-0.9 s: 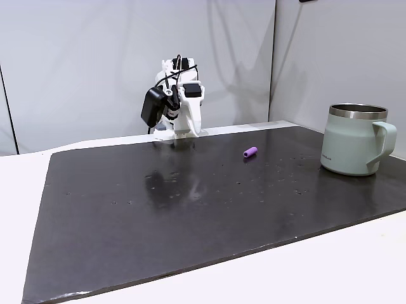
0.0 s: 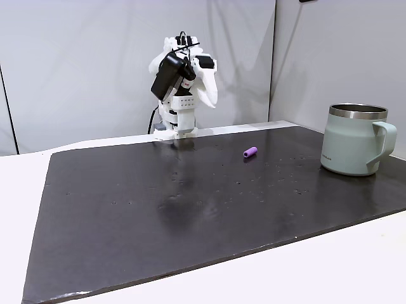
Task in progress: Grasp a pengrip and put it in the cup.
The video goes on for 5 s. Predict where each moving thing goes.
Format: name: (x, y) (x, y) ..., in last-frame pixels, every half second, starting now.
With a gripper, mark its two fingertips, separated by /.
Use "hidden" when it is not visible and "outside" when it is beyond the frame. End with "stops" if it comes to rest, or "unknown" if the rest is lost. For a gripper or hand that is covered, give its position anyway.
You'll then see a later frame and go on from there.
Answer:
purple pen grip: (250, 152) (250, 152) (250, 152) (250, 152) (250, 152) (251, 151) (264, 114) (304, 84) (334, 84) (350, 88) hidden
white robot gripper: (213, 108)/(215, 104) (233, 100)/(235, 97) (242, 120)/(252, 117) (244, 141)/(256, 142) (244, 153)/(257, 158) (247, 152)/(254, 155) (261, 114)/(266, 116) (300, 85)/(306, 85) (330, 86)/(336, 84) (347, 90)/(358, 84) (348, 91)/(367, 79)

